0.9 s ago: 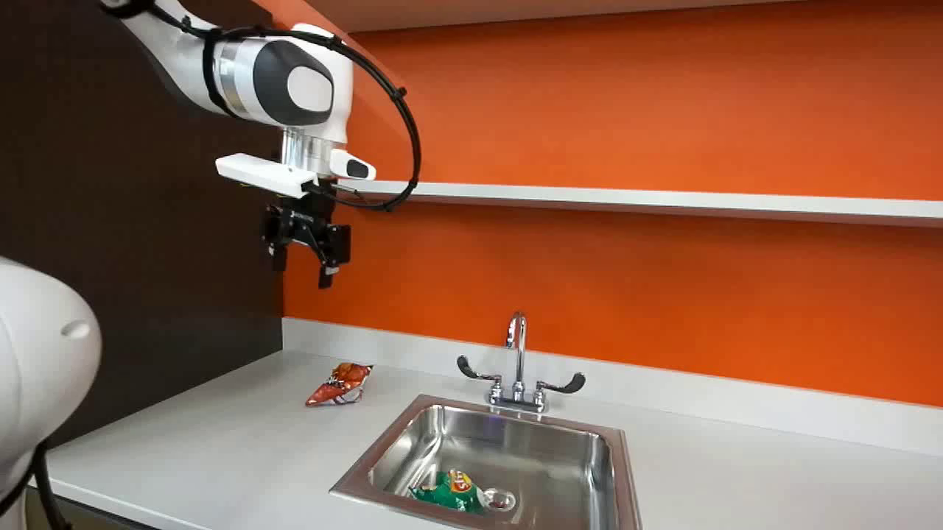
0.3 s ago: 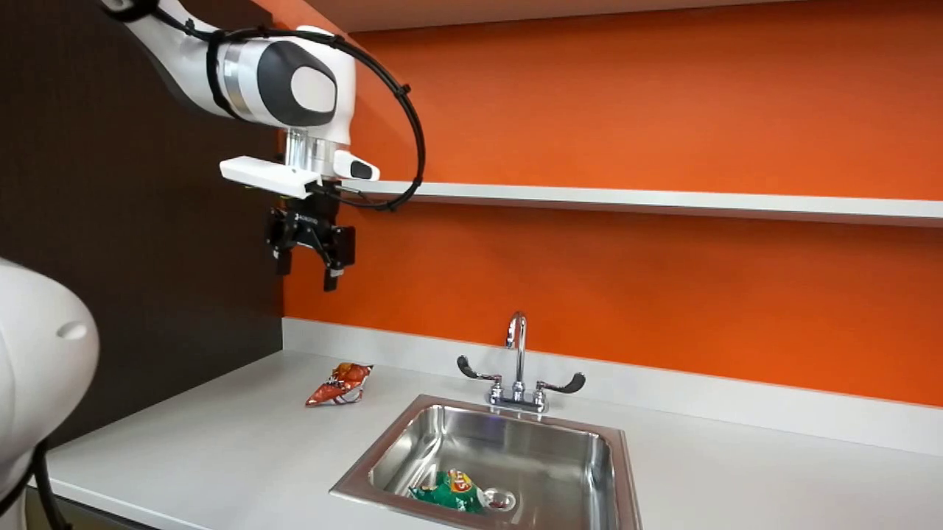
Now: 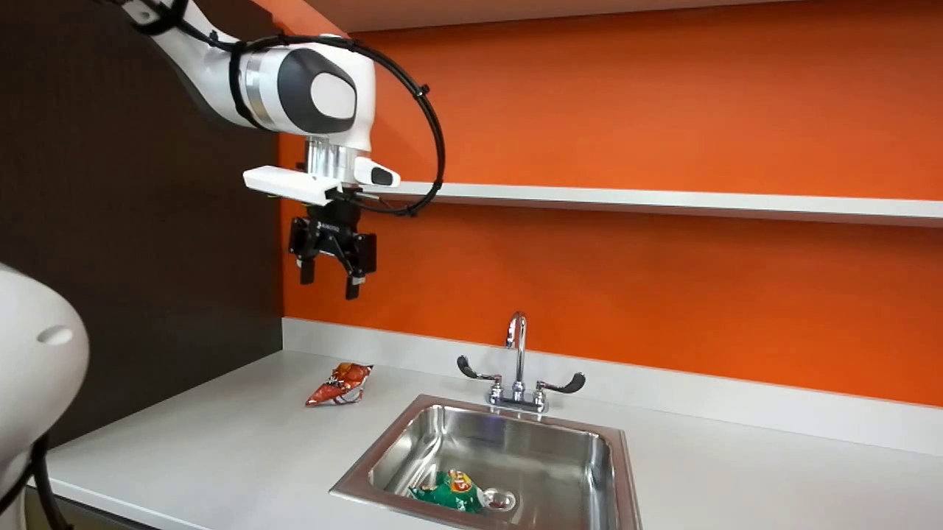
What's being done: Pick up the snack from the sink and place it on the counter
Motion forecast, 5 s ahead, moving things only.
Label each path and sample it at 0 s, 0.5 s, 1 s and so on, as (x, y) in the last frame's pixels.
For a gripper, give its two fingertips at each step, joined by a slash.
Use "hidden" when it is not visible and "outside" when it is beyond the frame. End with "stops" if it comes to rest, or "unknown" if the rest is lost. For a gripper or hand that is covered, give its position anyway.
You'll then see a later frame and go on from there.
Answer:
gripper: (353, 297)/(309, 284) (397, 326)/(357, 310) (437, 376)/(398, 358) (463, 417)/(423, 397) (476, 447)/(436, 428) (469, 466)/(430, 448) (464, 483)/(425, 464) (463, 490)/(424, 473) (462, 494)/(426, 477) (450, 493)/(436, 486) (446, 484)/(445, 484)

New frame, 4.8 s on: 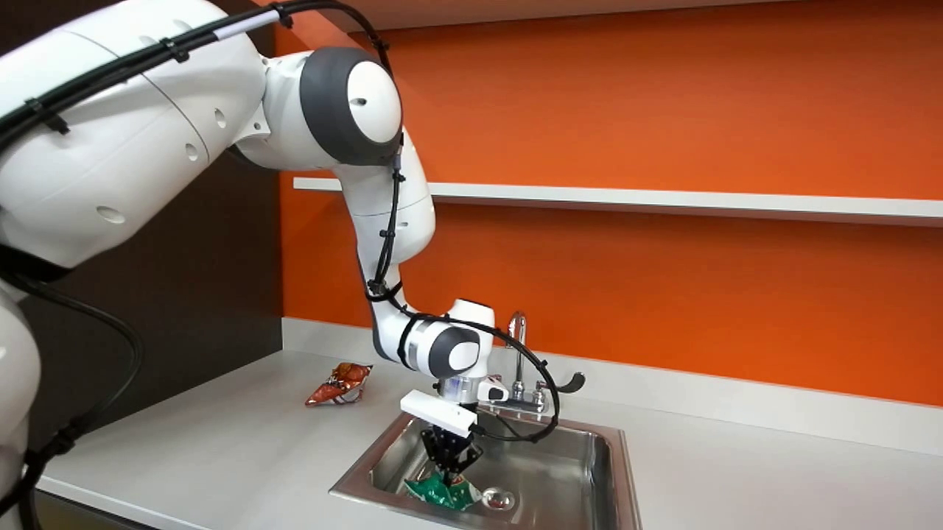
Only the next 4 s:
green snack bag: (442, 493) (444, 474) (442, 451) (423, 421) (378, 408) (322, 417) (310, 426) stops
gripper: (446, 487)/(443, 486) (448, 477)/(447, 477) (448, 442)/(448, 441) (432, 407)/(432, 407) (383, 393)/(382, 392) (329, 403)/(328, 403) (323, 411)/(311, 410) (340, 382)/(303, 380) (336, 356)/(291, 352)

